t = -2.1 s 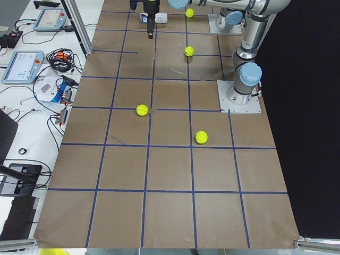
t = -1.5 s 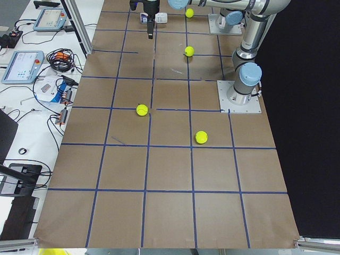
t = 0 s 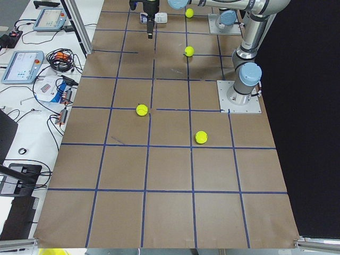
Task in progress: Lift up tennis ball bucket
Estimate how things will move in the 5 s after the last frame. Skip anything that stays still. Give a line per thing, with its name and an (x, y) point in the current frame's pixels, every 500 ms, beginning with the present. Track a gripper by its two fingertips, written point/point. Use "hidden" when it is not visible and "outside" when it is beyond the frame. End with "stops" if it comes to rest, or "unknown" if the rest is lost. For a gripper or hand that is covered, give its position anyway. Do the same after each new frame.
clear tennis ball can with white label: (154, 18) (154, 18) (154, 18) (146, 19) (138, 20) (134, 28) (130, 38) (129, 44) (130, 48) stops
robot's left gripper: (150, 39)/(152, 28) (151, 39)/(152, 28) (150, 39)/(152, 28) (150, 39)/(152, 29) (150, 39)/(151, 29) (150, 39)/(151, 29) (150, 39)/(151, 29) (148, 47)/(149, 37) (137, 61)/(137, 49) (126, 65)/(125, 51) (129, 62)/(127, 48)
robot's right gripper: (149, 16)/(149, 10) (152, 20)/(150, 14) (151, 20)/(151, 16) (148, 17)/(147, 13) (139, 21)/(135, 16) (134, 33)/(126, 29) (134, 42)/(125, 39) (136, 47)/(126, 44) (137, 47)/(125, 43) (133, 35)/(121, 28) (133, 5)/outside

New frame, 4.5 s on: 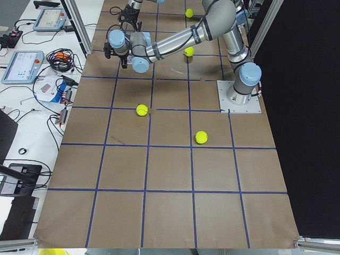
clear tennis ball can with white label: (130, 52) (130, 50) (130, 49) (129, 47) (128, 45) (127, 44) (126, 44) (126, 45) (130, 52) (131, 55) (130, 55)
robot's left gripper: (126, 65)/(126, 51) (129, 62)/(127, 48) (131, 59)/(129, 46) (132, 53)/(131, 44) (129, 41)/(129, 41) (128, 32)/(128, 31) (125, 29)/(125, 28) (129, 37)/(130, 36) (133, 43)/(134, 42) (131, 46)/(133, 43) (127, 35)/(132, 27)
robot's right gripper: (133, 36)/(121, 30) (133, 7)/outside outside outside outside outside stops

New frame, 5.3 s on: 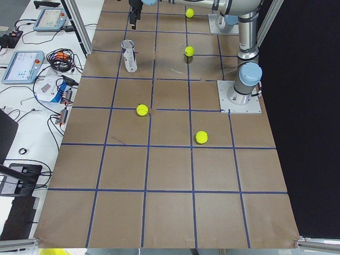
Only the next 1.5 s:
robot's left gripper: (134, 29)/(138, 20) (151, 35)/(154, 25) (154, 38)/(156, 28) (154, 38)/(156, 28)

